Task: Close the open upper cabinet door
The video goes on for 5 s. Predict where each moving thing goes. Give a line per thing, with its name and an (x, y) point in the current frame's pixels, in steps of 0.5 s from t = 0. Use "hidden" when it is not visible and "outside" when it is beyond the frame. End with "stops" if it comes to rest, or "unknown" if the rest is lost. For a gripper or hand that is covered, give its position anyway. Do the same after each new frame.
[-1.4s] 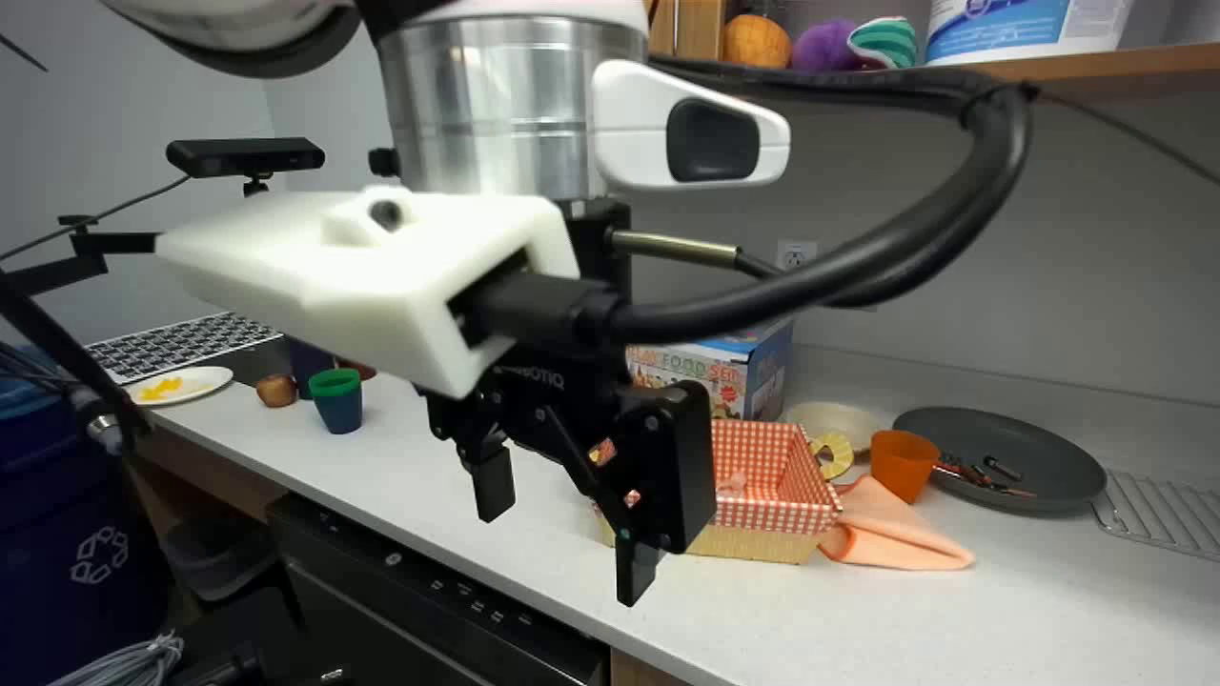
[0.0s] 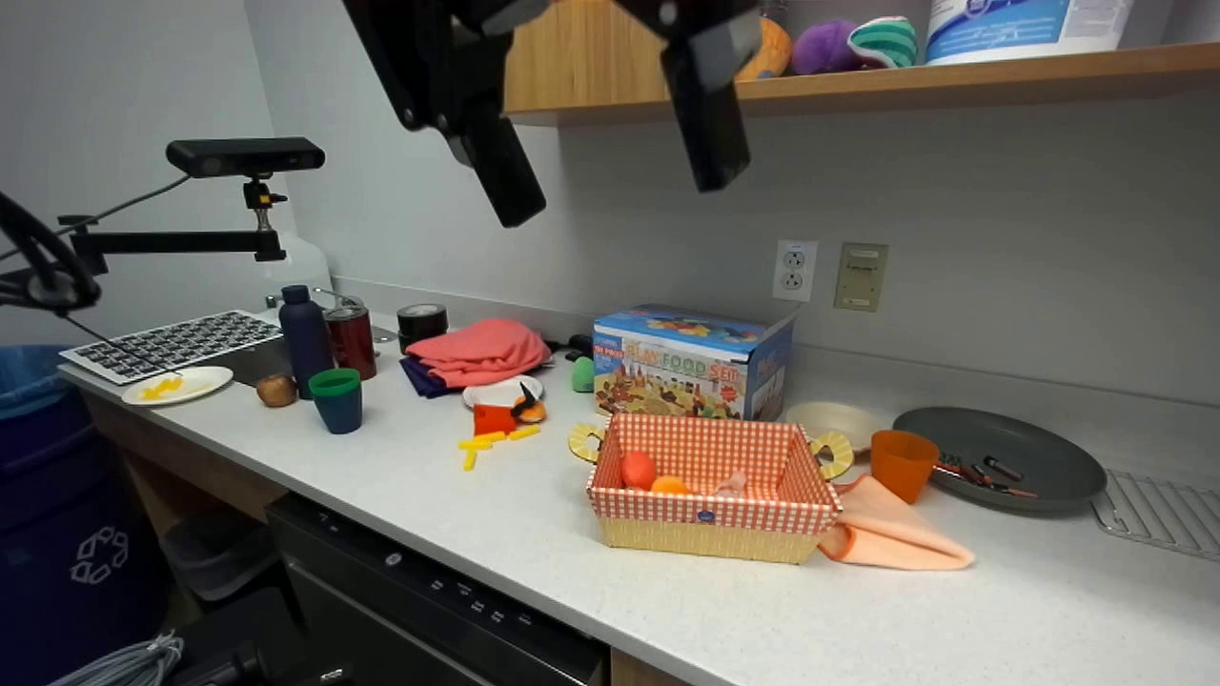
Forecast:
wooden cabinet door with metal handle: hidden hidden hidden hidden hidden hidden hidden hidden hidden (1056, 17) (999, 28)

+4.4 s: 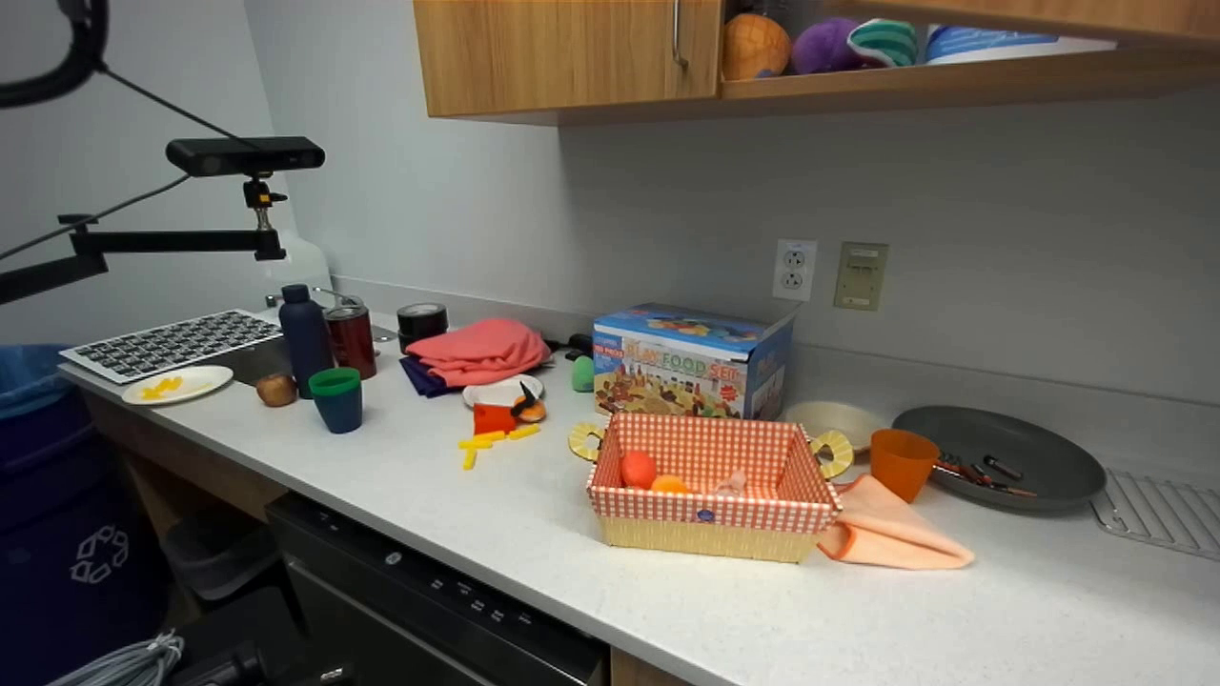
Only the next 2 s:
wooden cabinet door with metal handle: (1067, 15) (1010, 26) (953, 36) (962, 40) (963, 40)

